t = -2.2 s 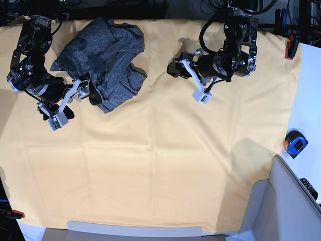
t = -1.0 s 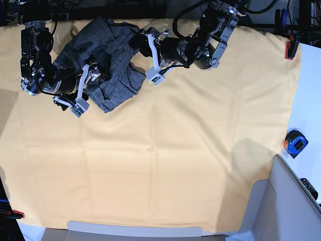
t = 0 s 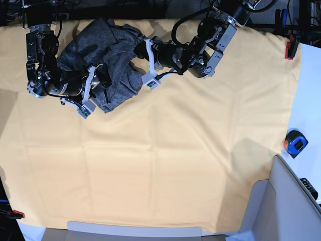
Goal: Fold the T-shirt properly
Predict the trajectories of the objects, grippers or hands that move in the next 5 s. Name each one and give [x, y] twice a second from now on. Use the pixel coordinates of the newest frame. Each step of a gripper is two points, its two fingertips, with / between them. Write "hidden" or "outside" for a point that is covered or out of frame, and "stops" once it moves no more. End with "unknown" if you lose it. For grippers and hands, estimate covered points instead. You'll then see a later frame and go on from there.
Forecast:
dark grey T-shirt: [102, 63] [102, 64] [103, 65] [104, 67] [105, 67] [106, 67] [106, 68] [106, 68] [105, 68] [103, 68] [105, 70]
robot's left gripper: [137, 48]/[136, 48] [134, 61]/[133, 60] [133, 71]/[132, 70] [139, 78]/[138, 78] [145, 80]/[142, 78] [148, 83]/[141, 78] [148, 86]/[140, 81] [139, 85]/[132, 81] [136, 85]/[128, 81] [133, 81]/[133, 81] [134, 88]/[133, 87]
robot's right gripper: [108, 79]/[100, 87] [97, 92]/[88, 98] [108, 101]/[98, 106] [110, 106]/[101, 111] [112, 107]/[102, 111] [111, 106]/[102, 110] [112, 107]/[103, 110] [115, 108]/[99, 114] [103, 111]/[87, 114] [88, 113]/[72, 113] [76, 86]/[60, 89]

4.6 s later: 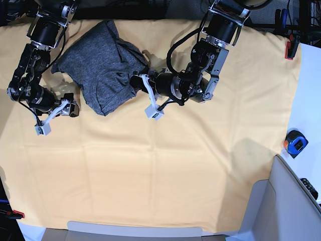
dark grey T-shirt: [102, 68] [105, 71] [107, 73] [108, 75] [111, 77] [114, 77] [113, 76] stops
robot's left gripper: [133, 81]/[133, 81] [134, 89]/[133, 89] [134, 103]/[134, 103] [129, 107]/[128, 107] [127, 113]/[126, 113] [127, 113]/[126, 113] [128, 112]/[121, 109] [159, 148]/[152, 148] [142, 89]/[139, 88] [125, 84]/[124, 84] [128, 89]/[128, 89]
robot's right gripper: [80, 109]/[65, 109] [72, 80]/[56, 84] [69, 65]/[53, 70] [85, 61]/[68, 65] [93, 56]/[75, 60] [99, 55]/[81, 58] [84, 53]/[66, 56] [55, 54]/[37, 52] [82, 67]/[71, 68] [82, 48]/[82, 48] [42, 27]/[42, 27]

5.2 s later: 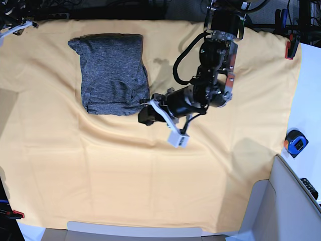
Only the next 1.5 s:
robot's left gripper: [137, 112]/[136, 112] [234, 53]/[233, 54] outside outside
robot's right gripper: [26, 29]/[26, 29] [41, 2]/[41, 2] outside outside

